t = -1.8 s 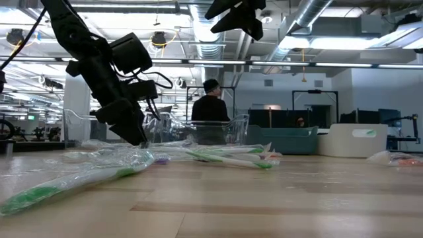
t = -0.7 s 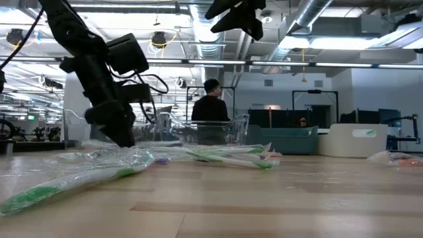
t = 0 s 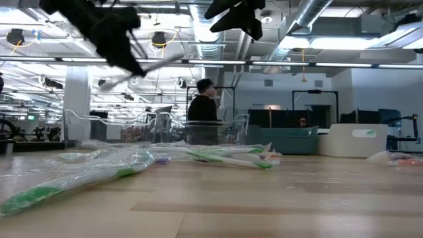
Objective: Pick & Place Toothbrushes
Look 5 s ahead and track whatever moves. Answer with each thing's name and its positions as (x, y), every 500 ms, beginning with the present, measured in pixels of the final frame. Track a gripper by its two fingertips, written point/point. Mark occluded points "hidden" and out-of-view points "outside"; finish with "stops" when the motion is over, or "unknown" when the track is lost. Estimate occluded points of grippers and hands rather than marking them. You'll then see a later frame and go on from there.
wrapped pink toothbrush: (141, 73) (151, 78) (130, 105) (116, 129) (117, 139) (114, 141) stops
robot's left gripper: (145, 77)/(145, 77) (151, 81)/(151, 81) (131, 110)/(132, 110) (115, 132)/(115, 132) (119, 141)/(119, 141) (115, 136)/(118, 138) (127, 102)/(133, 101) (161, 54)/(165, 45) (166, 40)/(167, 27) (115, 47)/(111, 29) (41, 91)/(33, 75)
robot's right gripper: (206, 18)/(211, 30) (205, 18)/(209, 29) (220, 29)/(223, 38) (221, 41)/(224, 48) (240, 27)/(244, 37) (240, 28)/(243, 37) (237, 23)/(241, 33) (234, 4)/(236, 15) outside/(235, 5) outside outside/(214, 10)

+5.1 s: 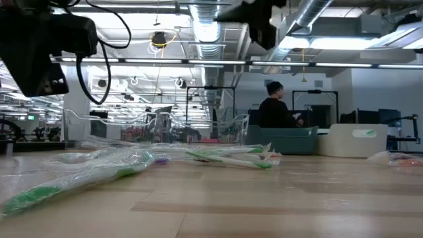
wrapped green toothbrush: (228, 150) (228, 150) (228, 150) (228, 150) (228, 150) (228, 150) (228, 150) (227, 150) (223, 150) (219, 151) (212, 151)
robot's left gripper: (31, 94)/(23, 79) (63, 70)/(57, 53) outside outside stops
robot's right gripper: (212, 1)/(215, 20) (207, 15)/(210, 29) outside (206, 40)/(216, 54) (183, 44)/(201, 63) (243, 115)/(259, 124) (251, 134)/(251, 134) (254, 136)/(255, 136) (259, 151)/(259, 151) (243, 153)/(243, 153) (240, 152)/(240, 152)

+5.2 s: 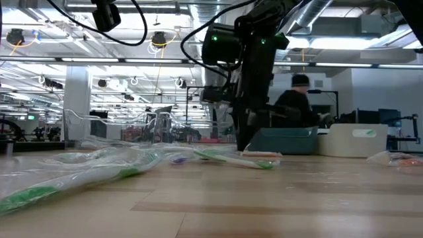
wrapped green toothbrush: (209, 151) (208, 151) (208, 151) (208, 151) (208, 151) (208, 151) (206, 149) (204, 146) (246, 118) (298, 83) (332, 86)
wrapped green toothbrush: (234, 160) (234, 160) (234, 160) (234, 160) (234, 160) (236, 160) (272, 161) (317, 162) (326, 163) stops
wrapped purple toothbrush: (184, 156) (184, 156) (184, 156) (184, 156) (184, 156) (186, 156) (215, 158) (249, 160) (256, 160) stops
robot's right gripper: (240, 150)/(240, 150) (214, 133)/(214, 133) (209, 131)/(214, 134) (201, 123)/(213, 130) (197, 132)/(215, 139) (192, 152)/(212, 159) (202, 155)/(207, 157) (208, 154)/(209, 155) (221, 86)/(221, 86) (295, 60)/(295, 60) (350, 94)/(350, 94)

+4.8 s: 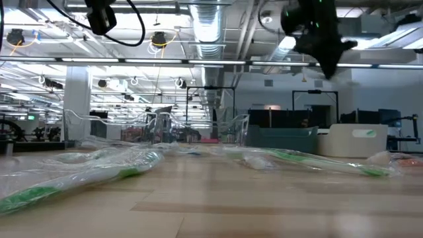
wrapped green toothbrush: (330, 78) (336, 99) (343, 117) (346, 126) (347, 129) (348, 132) (350, 136) stops
robot's left gripper: outside outside outside outside outside outside outside outside outside outside (158, 7)/outside
robot's right gripper: (328, 78)/(328, 78) (344, 99)/(344, 99) (338, 116)/(338, 116) (345, 126)/(345, 126) (346, 127)/(346, 126) (348, 126)/(351, 122) (330, 108)/(335, 102) (281, 61)/(290, 60) (243, 26)/(251, 34) outside outside

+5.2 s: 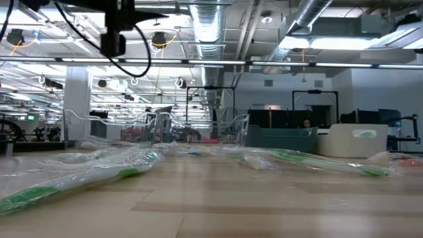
wrapped green toothbrush: (85, 157) (85, 157) (85, 157) (85, 157) (85, 157) (85, 157) (85, 157) (84, 157) (81, 142) (83, 87) hidden
robot's left gripper: (169, 13)/outside outside (142, 12)/(147, 5) (106, 105)/(114, 103) (112, 105)/(119, 102) (87, 116)/(98, 114) (86, 143)/(115, 137) (77, 165)/(101, 163) (95, 152)/(97, 151) (127, 75)/(128, 74) (166, 19)/(167, 18)

